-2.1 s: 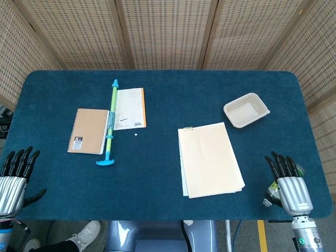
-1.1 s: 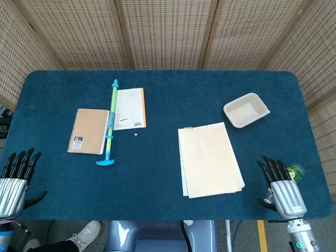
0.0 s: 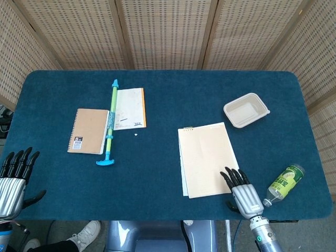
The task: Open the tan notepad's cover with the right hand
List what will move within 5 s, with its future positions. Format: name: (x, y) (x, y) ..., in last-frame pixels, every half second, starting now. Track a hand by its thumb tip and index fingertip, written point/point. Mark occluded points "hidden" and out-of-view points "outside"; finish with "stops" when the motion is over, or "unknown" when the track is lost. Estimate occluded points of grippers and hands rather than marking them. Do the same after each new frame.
tan notepad with lined pages: (209, 160) (209, 160) (209, 160) (209, 160) (208, 156) (207, 153) (205, 149) (203, 146) (203, 152) (206, 161) (211, 176)
right robot hand: (227, 202)/(220, 172) (222, 198)/(217, 170) (219, 196)/(213, 169) (218, 193)/(211, 169) (216, 190)/(209, 167) (213, 184)/(206, 160) (210, 177)/(202, 152) (207, 169)/(200, 148) (207, 163)/(201, 156) (211, 172)/(205, 166) (222, 188)/(216, 181)

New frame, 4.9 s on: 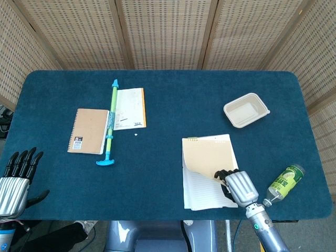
tan notepad with lined pages: (210, 173) (213, 188) (218, 196) (217, 195) (218, 189) (217, 176) (215, 174) (214, 176) (214, 177) (209, 166) (208, 170)
left robot hand: (49, 191)/(43, 152) (49, 191)/(43, 153) (49, 191)/(43, 153) (48, 190)/(42, 152) (48, 188)/(41, 149) (48, 186)/(41, 148) (49, 185)/(43, 146) (48, 184)/(42, 146) (47, 184)/(40, 146) stops
right robot hand: (222, 184)/(215, 177) (225, 204)/(217, 196) (232, 212)/(224, 203) (226, 184)/(221, 177) (223, 148)/(219, 141) (222, 120)/(219, 114) (215, 114)/(213, 109) (208, 124)/(203, 109) (217, 132)/(212, 97) (226, 131)/(224, 91) (237, 146)/(234, 107)

